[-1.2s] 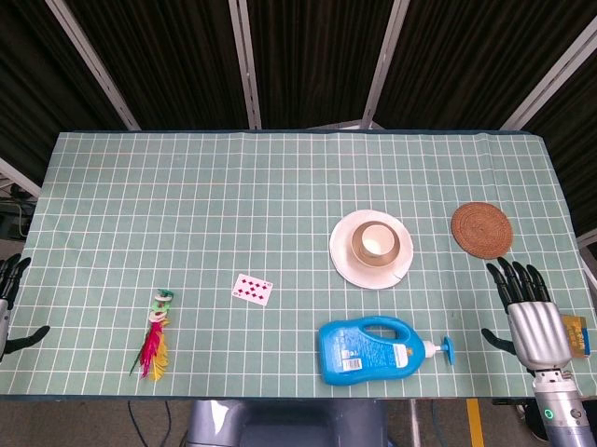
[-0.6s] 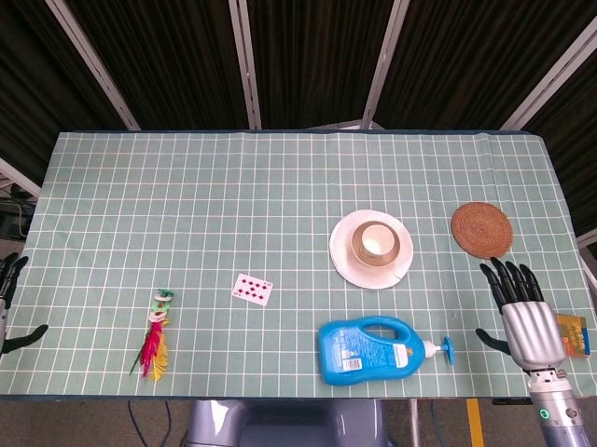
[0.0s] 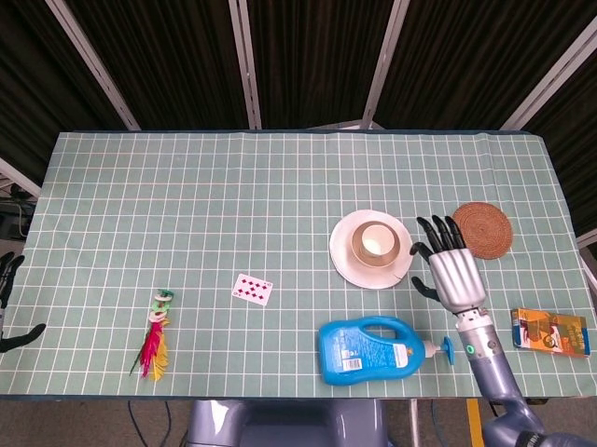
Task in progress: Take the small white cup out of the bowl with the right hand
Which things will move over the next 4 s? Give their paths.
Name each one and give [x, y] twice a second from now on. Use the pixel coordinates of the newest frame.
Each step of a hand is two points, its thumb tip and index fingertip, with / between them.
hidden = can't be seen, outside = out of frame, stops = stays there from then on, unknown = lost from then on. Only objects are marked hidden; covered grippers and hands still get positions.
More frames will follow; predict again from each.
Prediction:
small white cup: [377, 241] [377, 241] [377, 241] [375, 240] [380, 234] [432, 233] [458, 252] [460, 265] [462, 269]
right robot hand: [413, 277]/[411, 253] [396, 266]/[396, 249] [385, 261]/[385, 248] [380, 255]/[380, 248] [386, 247]/[386, 243] [439, 247]/[440, 243] [465, 263]/[465, 259] [465, 278]/[465, 264] [474, 293]/[482, 243]

